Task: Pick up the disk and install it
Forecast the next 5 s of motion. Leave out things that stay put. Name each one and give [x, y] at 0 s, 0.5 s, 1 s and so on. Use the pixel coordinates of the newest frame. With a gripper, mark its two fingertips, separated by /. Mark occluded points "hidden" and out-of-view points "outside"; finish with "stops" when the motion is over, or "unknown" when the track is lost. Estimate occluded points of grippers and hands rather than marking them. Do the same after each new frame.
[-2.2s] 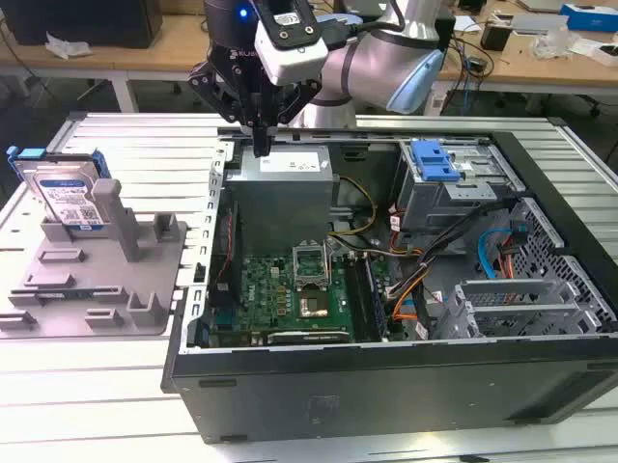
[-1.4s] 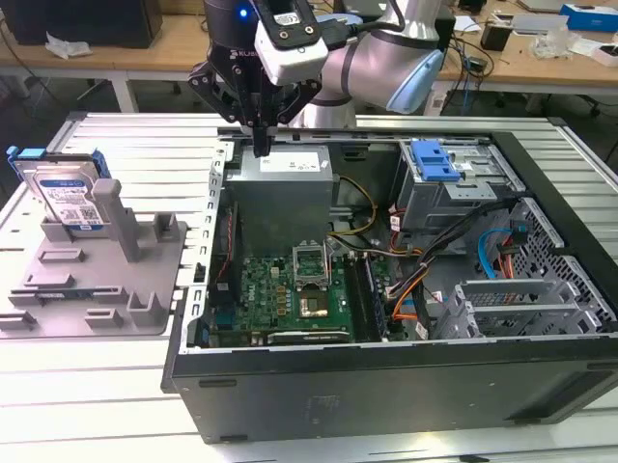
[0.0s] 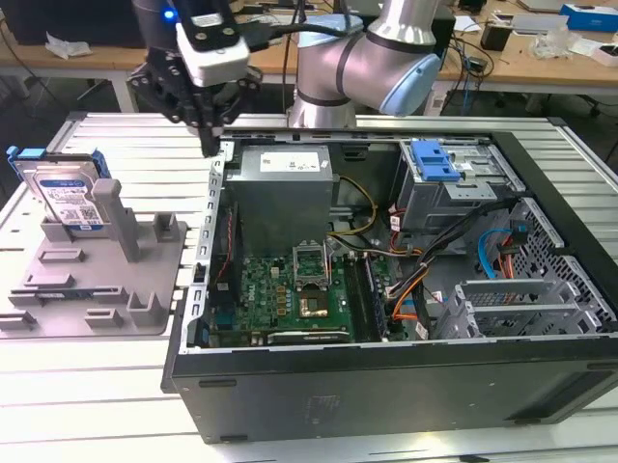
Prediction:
gripper: [212, 154]/[211, 154] [191, 153]/[190, 153] [165, 151]/[164, 150] [146, 148]/[145, 148] [128, 146]/[127, 146] [110, 145]/[110, 144] [92, 142]/[91, 142] [79, 141]/[79, 141] stops

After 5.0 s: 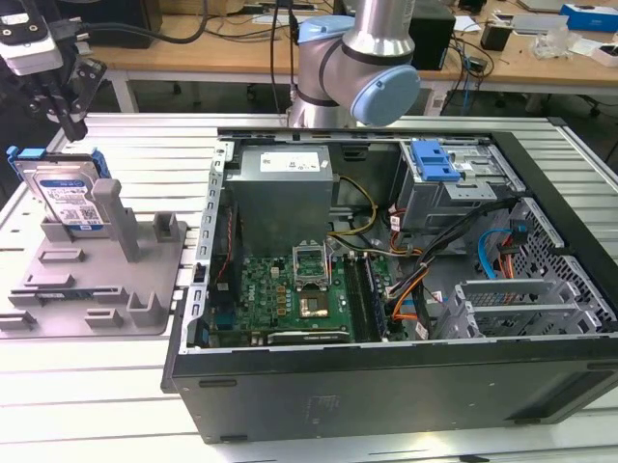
gripper: [78, 141]/[78, 141] [74, 141]/[74, 141] [68, 140]/[68, 140] [67, 141]/[66, 141] [65, 141]/[65, 141] [69, 140]/[61, 142] [80, 135]/[48, 145] [79, 134]/[49, 146] [80, 135]/[51, 148] [80, 135]/[54, 150] [80, 136]/[55, 152]

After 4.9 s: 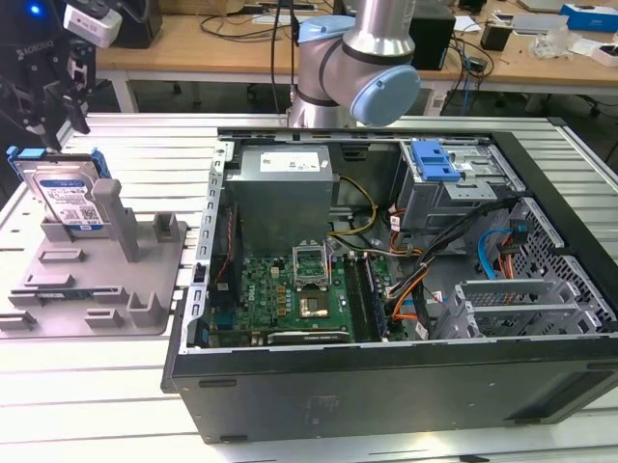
gripper: [80, 136]/[55, 151] [80, 137]/[56, 153] [81, 139]/[59, 155] [82, 140]/[63, 156] [82, 140]/[64, 156] [81, 140]/[64, 156] [82, 139]/[65, 156] [82, 138]/[67, 155] [79, 137]/[65, 154] [67, 137]/[53, 153] [64, 136]/[52, 153]

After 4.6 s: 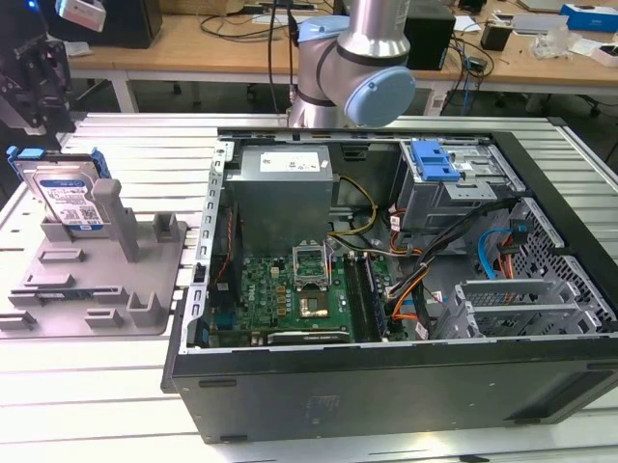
gripper: [66, 137]/[53, 153] [63, 136]/[51, 153] [49, 138]/[37, 154] [36, 139]/[23, 156] [37, 139]/[23, 156] [37, 141]/[24, 158] [39, 144]/[26, 161] [40, 147]/[28, 163] [42, 149]/[29, 166] [43, 151]/[31, 168] [44, 154]/[32, 170]

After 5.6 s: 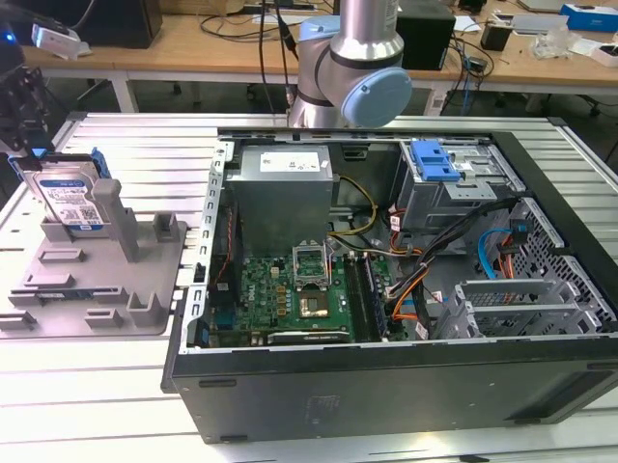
gripper: [46, 156]/[34, 173] [47, 159]/[35, 176] [48, 161]/[36, 178] [49, 163]/[38, 180] [50, 164]/[38, 181] [50, 165]/[39, 182] [51, 166]/[39, 183] stops

